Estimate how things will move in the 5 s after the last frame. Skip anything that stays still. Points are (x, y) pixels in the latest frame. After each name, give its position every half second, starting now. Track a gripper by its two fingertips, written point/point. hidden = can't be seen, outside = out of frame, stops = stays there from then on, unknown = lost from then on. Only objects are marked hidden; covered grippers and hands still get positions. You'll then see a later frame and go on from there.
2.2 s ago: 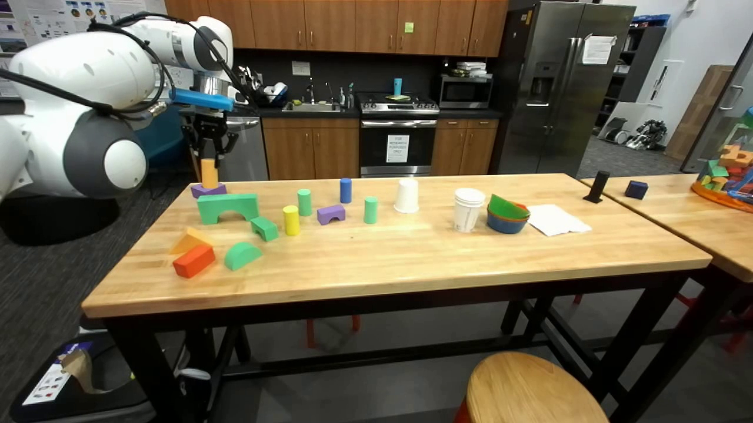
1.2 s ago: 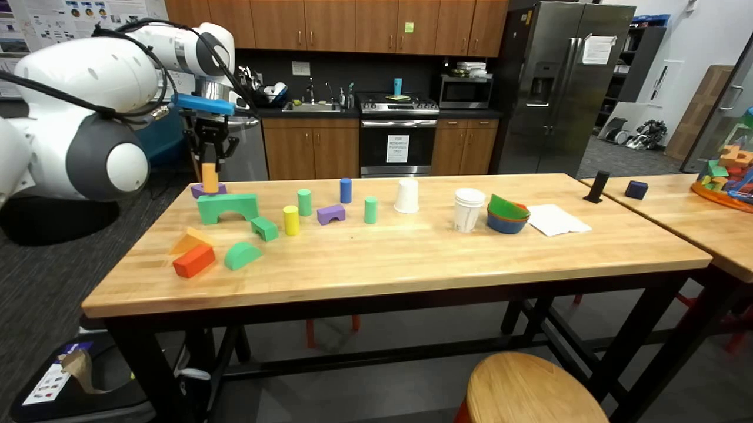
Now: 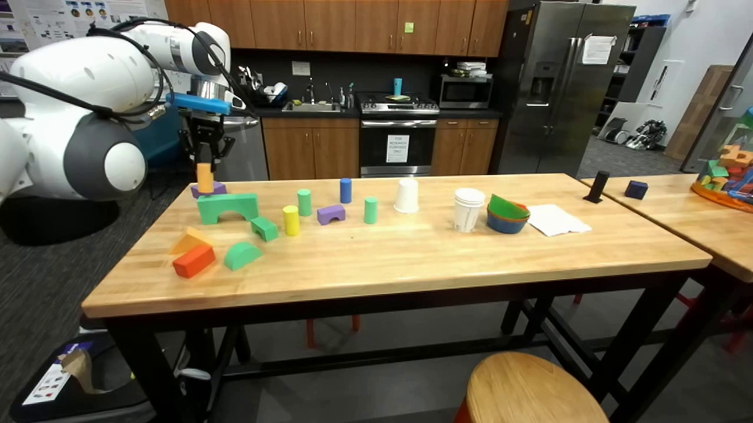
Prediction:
gripper: (213, 172)/(198, 170) (213, 172)/(198, 170) (216, 177)/(202, 175) (216, 177)/(202, 175) (217, 177)/(200, 175) (223, 176)/(193, 172) (224, 176)/(192, 171) (225, 173)/(192, 169) (220, 150)/(185, 148) (211, 128)/(171, 128) (211, 113)/(168, 111)

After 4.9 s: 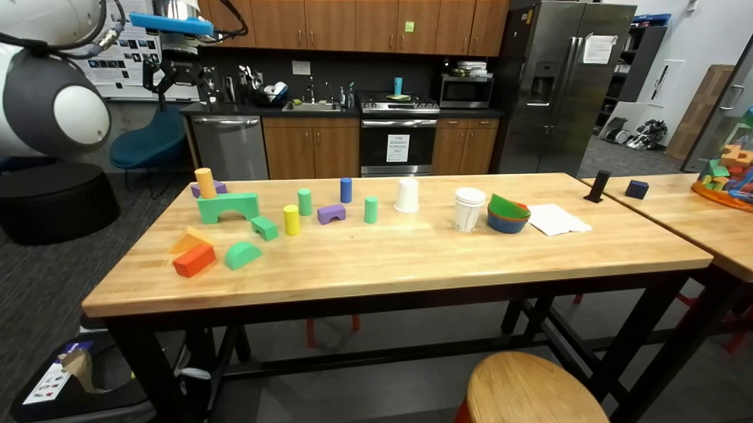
gripper: (208, 116)/(166, 114) (213, 114)/(171, 111) (216, 116)/(173, 114) (231, 106)/(188, 108) (238, 108)/(192, 106) (240, 114)/(193, 108) (242, 113)/(196, 108) (243, 113)/(196, 108) (233, 116)/(188, 110) (224, 108)/(184, 100) (240, 102)/(206, 95)

